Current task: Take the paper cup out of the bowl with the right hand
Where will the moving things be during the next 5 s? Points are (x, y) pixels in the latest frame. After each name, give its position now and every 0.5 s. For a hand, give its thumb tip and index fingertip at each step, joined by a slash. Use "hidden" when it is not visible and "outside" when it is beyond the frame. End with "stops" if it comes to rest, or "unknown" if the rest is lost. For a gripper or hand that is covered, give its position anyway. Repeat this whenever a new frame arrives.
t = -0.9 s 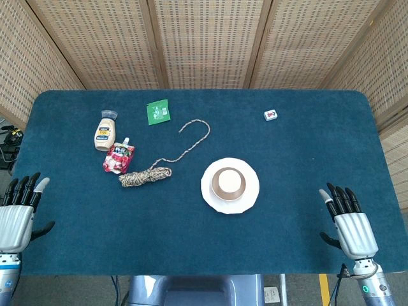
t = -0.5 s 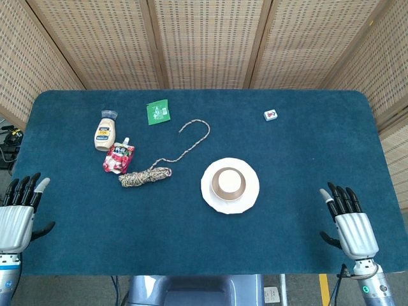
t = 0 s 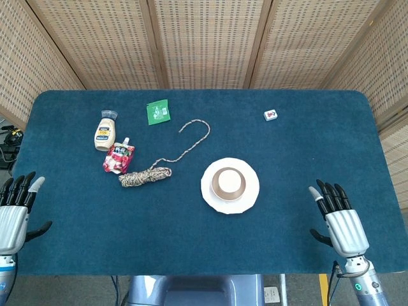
white paper cup: (229, 182) (229, 182) (229, 182) (229, 182) (229, 184) (228, 186) (243, 170) (283, 161) (295, 165) (298, 165) (298, 165)
left robot hand: (51, 222)/(43, 178) (53, 223)/(46, 179) (55, 223)/(50, 179) (58, 224)/(54, 179) (60, 224)/(56, 180) (60, 224)/(57, 180) (61, 225)/(58, 181) (64, 227)/(63, 183) (63, 226)/(62, 182) (63, 225)/(61, 181) (61, 224)/(57, 180)
right robot hand: (310, 230)/(310, 187) (277, 209)/(268, 171) (254, 200)/(243, 166) (241, 198)/(230, 165) (237, 197)/(226, 166) (234, 195)/(225, 167) (248, 180)/(241, 151) (286, 171)/(285, 142) (297, 175)/(298, 145) (301, 178)/(302, 142) (313, 185)/(317, 142)

